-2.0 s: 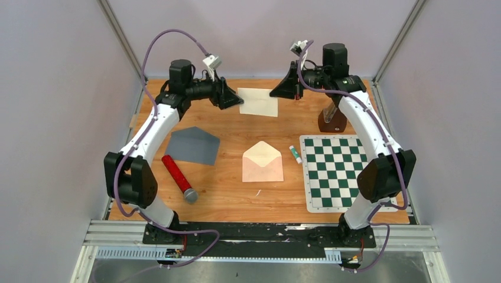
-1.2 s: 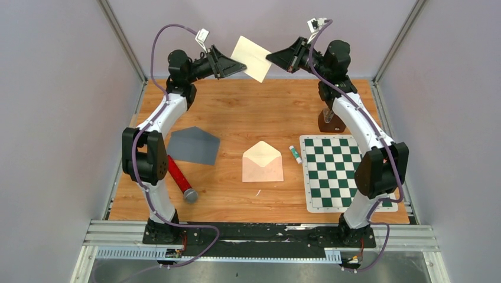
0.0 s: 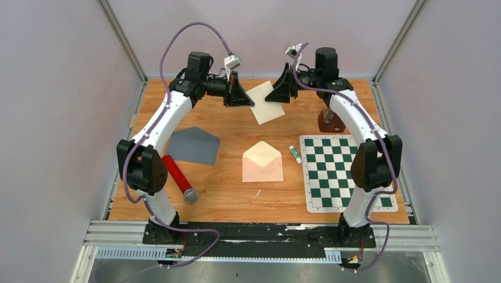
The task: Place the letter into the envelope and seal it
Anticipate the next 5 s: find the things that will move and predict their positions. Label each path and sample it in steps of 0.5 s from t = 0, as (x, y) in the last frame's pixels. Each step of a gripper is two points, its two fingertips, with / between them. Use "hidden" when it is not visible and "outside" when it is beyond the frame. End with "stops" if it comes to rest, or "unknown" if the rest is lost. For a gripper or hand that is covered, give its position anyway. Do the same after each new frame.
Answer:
cream paper letter: (265, 102) (263, 90) (261, 78) (255, 77) (255, 77) (208, 80) (162, 95) (153, 102) (157, 108) (175, 115) (214, 121)
grey envelope: (193, 146) (193, 146) (193, 146) (193, 146) (193, 146) (193, 146) (193, 146) (193, 146) (197, 144) (211, 136) (224, 137)
robot's left gripper: (253, 103)/(253, 103) (250, 98)/(253, 105) (250, 76)/(252, 79) (252, 73)/(252, 74) (250, 73)/(250, 73) (200, 77)/(200, 77) (153, 94)/(153, 94) (151, 103)/(151, 103) (149, 104)/(149, 104) (170, 112)/(170, 112) (211, 119)/(211, 119)
robot's right gripper: (266, 98)/(267, 92) (266, 96)/(266, 96) (266, 70)/(266, 70) (261, 68)/(261, 68) (260, 68)/(261, 68) (254, 100)/(257, 96) (217, 128)/(221, 122) (209, 134)/(214, 130) (208, 136)/(209, 135) (223, 126)/(223, 125) (239, 120)/(239, 119)

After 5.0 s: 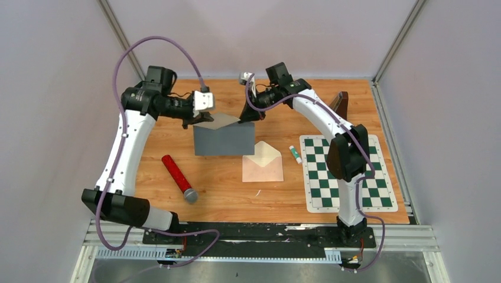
cream paper letter: (217, 122) (225, 127) (232, 128) hidden hidden hidden hidden hidden hidden hidden hidden
grey envelope: (225, 137) (230, 141) (234, 131) (234, 129) (234, 130) (235, 133) (235, 130) (235, 129) (237, 127) (238, 123) (239, 121)
robot's left gripper: (213, 119)/(213, 119) (217, 123)/(217, 123) (222, 123)/(222, 123) (228, 118)/(228, 118) (225, 118)/(225, 118) (230, 116)/(230, 116) (228, 113)/(228, 113) stops
robot's right gripper: (239, 121)/(239, 121) (243, 127)/(243, 126) (242, 122)/(242, 121) (242, 122)/(242, 121) (242, 121)/(242, 121) (244, 120)/(244, 120) (244, 119)/(244, 119) (245, 117)/(245, 116) (245, 115)/(245, 115) (246, 112)/(246, 112) (246, 110)/(246, 110)

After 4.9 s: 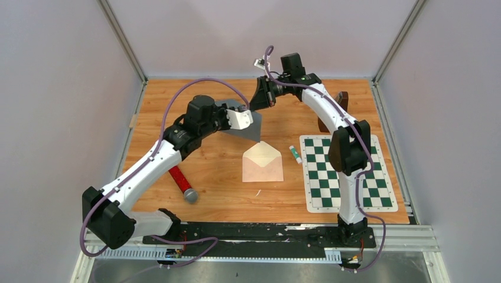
grey envelope: (239, 121) (239, 120) (238, 122) (238, 120) (239, 120) (237, 123) (235, 126) (237, 124) (239, 124) (240, 127) (232, 129)
robot's left gripper: (228, 111)/(228, 111) (239, 124)/(239, 124) (238, 116)/(238, 116) (233, 118)/(233, 118) (235, 120)/(234, 121) (232, 109)/(231, 112) (233, 116)/(232, 119) (230, 119)/(230, 121) (232, 107)/(231, 117) (207, 92)/(217, 105) (207, 110)/(217, 121)

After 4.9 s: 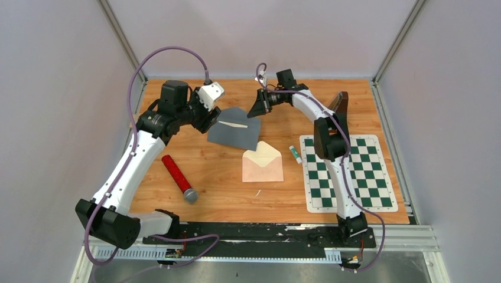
grey envelope: (234, 129) (225, 131) stops
green and white glue stick: (295, 154) (295, 154) (295, 154) (295, 154) (295, 154) (295, 154) (295, 155) (285, 145) (272, 131) (266, 126) (262, 118)
robot's left gripper: (207, 110)/(217, 121) (208, 111)/(218, 122) (209, 111)/(220, 121) (216, 114)/(228, 123) (220, 115)/(233, 122) (221, 114)/(234, 121) (223, 113)/(235, 120) (241, 121)/(241, 139) (258, 116)/(255, 130) (264, 117)/(262, 123) (261, 114)/(261, 117)
robot's right gripper: (248, 116)/(248, 116) (240, 118)/(240, 118) (241, 115)/(246, 112) (282, 136)/(291, 132) (290, 150)/(298, 147) (294, 161)/(301, 157) (297, 162)/(300, 160) (280, 138)/(282, 136) (271, 130)/(272, 129) (269, 132)/(271, 131) (270, 124)/(274, 121)

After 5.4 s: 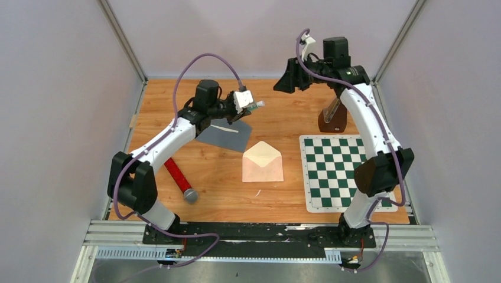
green and white glue stick: (254, 106) (257, 114) (257, 115) (254, 118) (248, 125) (242, 128) (241, 126) (242, 124) (247, 114) (259, 93) (261, 91)
white glue cap: (261, 103) (262, 110) (263, 112) (267, 111) (276, 110) (287, 114) (296, 128) stops
robot's left gripper: (250, 110)/(251, 113) (253, 119)/(254, 122) (252, 119)/(253, 121) (252, 118)/(253, 121) (245, 126)/(246, 129) (237, 130)/(238, 133) (236, 130)/(238, 132) (237, 130)/(238, 132) (243, 117)/(245, 119) (259, 100)/(260, 103) (262, 98)/(262, 100)
robot's right gripper: (274, 88)/(283, 85) (260, 105)/(265, 104) (260, 109)/(263, 109) (261, 109)/(263, 109) (271, 104)/(272, 103) (288, 115)/(291, 114) (295, 128)/(298, 127) (292, 131)/(300, 128) (282, 102)/(291, 98) (269, 88)/(270, 81) (266, 88)/(264, 82)

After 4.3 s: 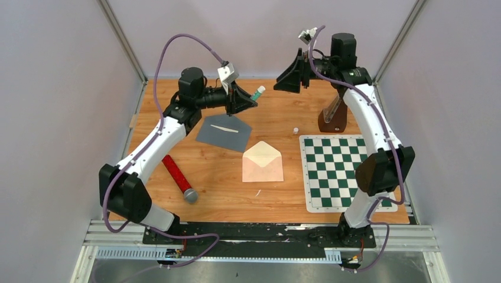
green and white glue stick: (258, 94) (260, 92) (260, 91) (259, 91) (257, 92) (255, 93) (252, 88) (248, 62) (248, 52) stops
robot's left gripper: (255, 100)/(256, 103) (261, 99)/(262, 101) (262, 97)/(262, 99) (263, 87)/(264, 95) (265, 94)/(265, 97) (262, 94)/(262, 97) (259, 93)/(260, 95) (250, 52)/(253, 52) stops
robot's right gripper: (274, 87)/(276, 80) (267, 88)/(266, 81) (263, 85)/(263, 83) (262, 83)/(262, 81) (259, 86)/(259, 84) (257, 87)/(258, 85) (263, 86)/(270, 79) (259, 74)/(270, 66) (246, 65)/(255, 59) (246, 58)/(250, 56) (247, 61)/(250, 59)

